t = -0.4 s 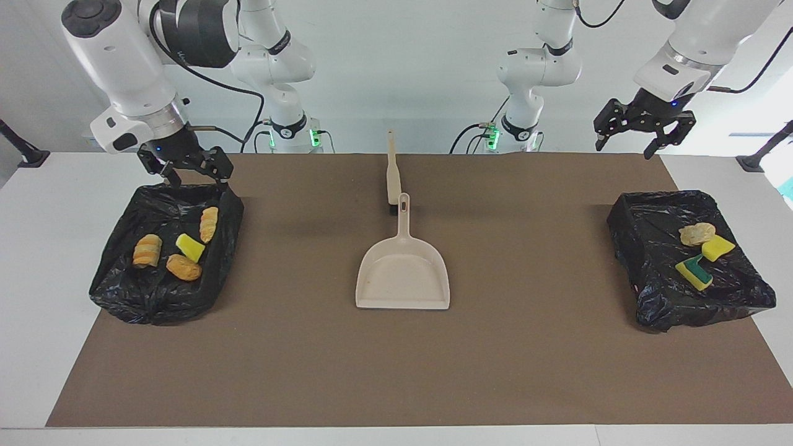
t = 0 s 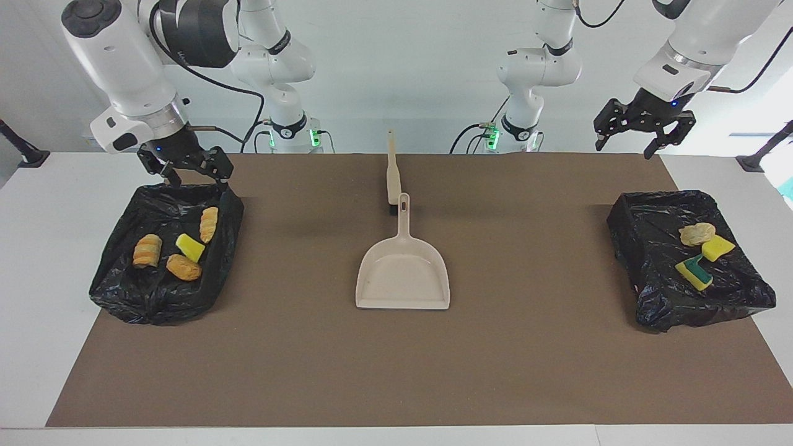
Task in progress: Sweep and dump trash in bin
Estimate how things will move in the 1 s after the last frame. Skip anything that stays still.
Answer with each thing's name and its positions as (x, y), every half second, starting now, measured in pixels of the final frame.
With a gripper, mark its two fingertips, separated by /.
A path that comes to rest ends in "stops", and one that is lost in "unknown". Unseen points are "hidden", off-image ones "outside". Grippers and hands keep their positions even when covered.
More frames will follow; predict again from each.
robot's right gripper: (180, 185)/(223, 188) (177, 186)/(220, 189) (170, 159)/(216, 161)

